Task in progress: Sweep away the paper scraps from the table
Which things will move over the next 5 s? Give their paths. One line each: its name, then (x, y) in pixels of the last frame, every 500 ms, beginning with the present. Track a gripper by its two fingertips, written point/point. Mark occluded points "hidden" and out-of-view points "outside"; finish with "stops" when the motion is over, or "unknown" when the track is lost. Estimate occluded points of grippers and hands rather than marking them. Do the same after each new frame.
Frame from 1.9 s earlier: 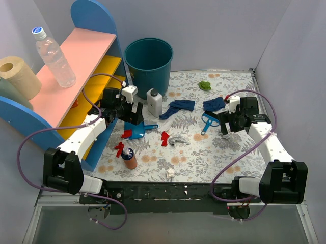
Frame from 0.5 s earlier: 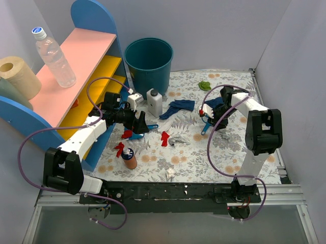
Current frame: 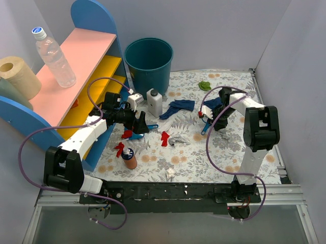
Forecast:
blue hand brush: (209, 121) (209, 121) (209, 121) (204, 112) (197, 102) (189, 100) (182, 102) (180, 108) (180, 110) stops
dark blue crumpled scrap: (214, 104) (214, 104) (214, 104) (226, 98) (237, 92) (237, 92) (237, 92) hidden hidden (237, 92) hidden
robot's left gripper: (140, 124)/(150, 131) (140, 124)/(150, 131) (140, 124)/(150, 131) (139, 121)/(149, 130) (150, 116)/(157, 130) (161, 95)/(168, 110) (166, 89)/(172, 107) (176, 97)/(177, 110) (174, 106)/(174, 107) (169, 112)/(169, 114) (168, 113)/(168, 114)
robot's right gripper: (216, 130)/(215, 128) (216, 125)/(216, 122) (217, 127)/(217, 124) (214, 128)/(214, 128) (201, 111)/(201, 111) (189, 104)/(189, 104) (186, 111)/(186, 111) (184, 112)/(184, 112) (186, 111)/(185, 110) (191, 99)/(194, 84) (176, 105)/(178, 93)

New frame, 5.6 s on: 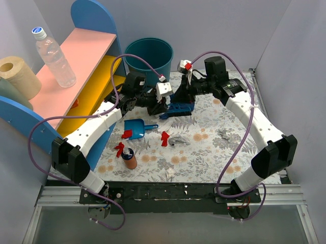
blue hand brush: (179, 108) (182, 103) (182, 102) (182, 101) (179, 104) (177, 109) stops
robot's left gripper: (168, 108)/(169, 111) (175, 104)/(176, 111) (177, 106)/(178, 111) (178, 110)/(178, 111) (168, 111)/(168, 112) stops
robot's right gripper: (170, 99)/(170, 99) (176, 94)/(176, 94) (176, 93)/(176, 93) (178, 95)/(178, 93) (189, 104)/(191, 90) (179, 108)/(180, 96) (176, 105)/(176, 105) (183, 102)/(183, 101) (185, 103)/(185, 94) (182, 110)/(182, 103) (181, 108)/(181, 104)

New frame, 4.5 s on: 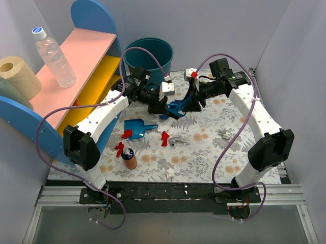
blue hand brush: (178, 109) (178, 109) (181, 113) (192, 118) (194, 118) (193, 117) (192, 117) (188, 126) (178, 155) (183, 151) (186, 147)
blue dustpan: (137, 129) (137, 129) (137, 129) (137, 129) (137, 129) (139, 128) (140, 128) (143, 127) (145, 126) (148, 122) (151, 117)
small red paper scrap: (127, 134) (127, 134) (127, 134) (127, 134) (127, 134) (129, 132) (130, 129) (132, 127) (132, 127) hidden hidden
small white paper scrap: (171, 173) (171, 173) (171, 173) (171, 173) (171, 173) (171, 173) (171, 173) (171, 173) (171, 170) (174, 156) (176, 151)
robot's left gripper: (169, 113)/(169, 114) (170, 112)/(170, 114) (163, 113)/(167, 122) (143, 125)/(151, 132) (144, 128)/(148, 132) (143, 133)/(146, 135) (143, 133)/(144, 134) (145, 132)/(146, 132) (147, 135)/(147, 135) (148, 132)/(148, 132) (148, 132)/(149, 132)
robot's right gripper: (182, 110)/(182, 103) (181, 107)/(181, 104) (187, 108)/(188, 108) (197, 114)/(198, 114) (199, 113)/(199, 113) (199, 110)/(200, 110) (200, 109)/(200, 108) (193, 121)/(194, 121) (181, 154)/(181, 154) (183, 152)/(184, 152) (195, 129)/(195, 129)

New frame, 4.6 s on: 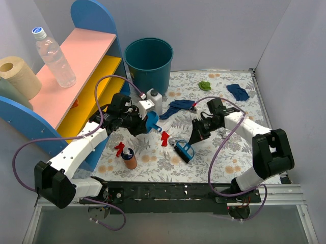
blue hand brush: (185, 150) (187, 146) (189, 143) (196, 138) (204, 132) (211, 125) (213, 126) (213, 126) (214, 126) (215, 127) (216, 127)
blue dustpan: (149, 121) (152, 115) (154, 109) (159, 103) (165, 127) (172, 152) (170, 159) (170, 160) (170, 159) (171, 158) (173, 157)
narrow red paper scrap: (165, 138) (169, 136) (173, 134) (182, 131) (189, 128) (195, 124) stops
small white paper scrap: (175, 153) (176, 150) (178, 147) (184, 142) (191, 137) (198, 132) stops
grey paper scrap: (177, 141) (180, 138) (184, 135) (189, 129) (191, 122) (192, 116) stops
robot's left gripper: (147, 131)/(147, 131) (148, 131)/(149, 131) (149, 127)/(149, 128) (155, 114)/(155, 115) (168, 124)/(168, 125) (161, 157)/(160, 158) (161, 157)/(155, 164) (169, 138)/(169, 147) (158, 150)/(163, 155) (160, 156)/(161, 157) (166, 148)/(167, 150)
robot's right gripper: (189, 143)/(189, 143) (188, 133)/(188, 133) (175, 136)/(175, 136) (201, 132)/(202, 132) (213, 123)/(213, 123) (218, 120)/(218, 120) (220, 121)/(221, 121) (220, 119)/(220, 119) (220, 121)/(221, 122) (221, 124)/(222, 124) (222, 124)/(223, 124)

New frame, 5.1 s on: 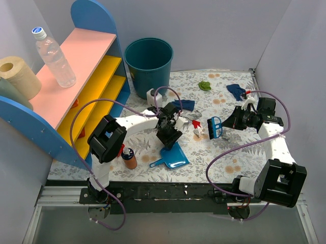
blue hand brush: (216, 128) (216, 129) (216, 130) (215, 129) (221, 116) (235, 98) hidden (223, 110) hidden hidden hidden
blue dustpan: (173, 157) (173, 157) (173, 157) (173, 157) (173, 157) (173, 157) (172, 159) (171, 155) (170, 150) (170, 148) (171, 146)
dark blue crumpled scrap: (236, 91) (236, 91) (236, 91) (236, 91) (236, 91) (237, 92) (238, 92) (226, 105) (214, 118) (211, 123) (208, 127)
robot's left gripper: (166, 145)/(171, 150) (160, 145)/(164, 157) (157, 156)/(159, 168) (156, 159)/(158, 167) (157, 160)/(158, 165) (155, 159)/(156, 165) (155, 161)/(155, 164) (153, 160)/(154, 163) (153, 154)/(155, 156) stops
robot's right gripper: (222, 124)/(223, 124) (222, 125)/(223, 125) (222, 126)/(222, 127) (222, 127)/(222, 127) (225, 111)/(225, 111) (243, 92)/(244, 92) (248, 77)/(249, 77) (235, 96)/(235, 95) (221, 109)/(221, 108) (215, 80)/(216, 80) (208, 82)/(208, 82)

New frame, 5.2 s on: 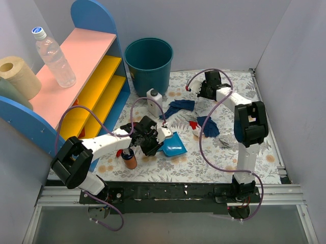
blue hand brush: hidden (211, 103) (203, 108) (187, 118) (189, 110) (193, 113) (192, 113) (191, 115) (189, 117) (186, 119) (181, 125)
blue dustpan: (171, 145) (170, 141) (172, 136) stops
narrow red paper scrap: (193, 125) (193, 125) (193, 125) (191, 128) (191, 128) (191, 128) (190, 128) (190, 129) (190, 129) (190, 130) (189, 132)
grey paper scrap: (191, 116) (191, 116) (190, 116) (187, 117) (185, 117) (185, 117) (184, 118) (183, 118) (182, 119) (181, 121) (174, 132)
robot's left gripper: (154, 152)/(155, 154) (153, 146)/(154, 149) (156, 139)/(157, 141) (157, 139)/(158, 142) (156, 140)/(158, 143) (155, 140)/(156, 142) (153, 141)/(155, 145) (155, 143)/(156, 145) (152, 146)/(154, 148) (154, 144)/(155, 146) (155, 143)/(156, 145)
robot's right gripper: (209, 93)/(209, 93) (212, 102)/(212, 101) (203, 105)/(204, 105) (188, 113)/(188, 113) (193, 107)/(193, 106) (194, 108)/(195, 108) (192, 108)/(193, 107) (191, 110)/(192, 110) (192, 108)/(192, 108) (188, 115)/(189, 114) (180, 121)/(180, 120)

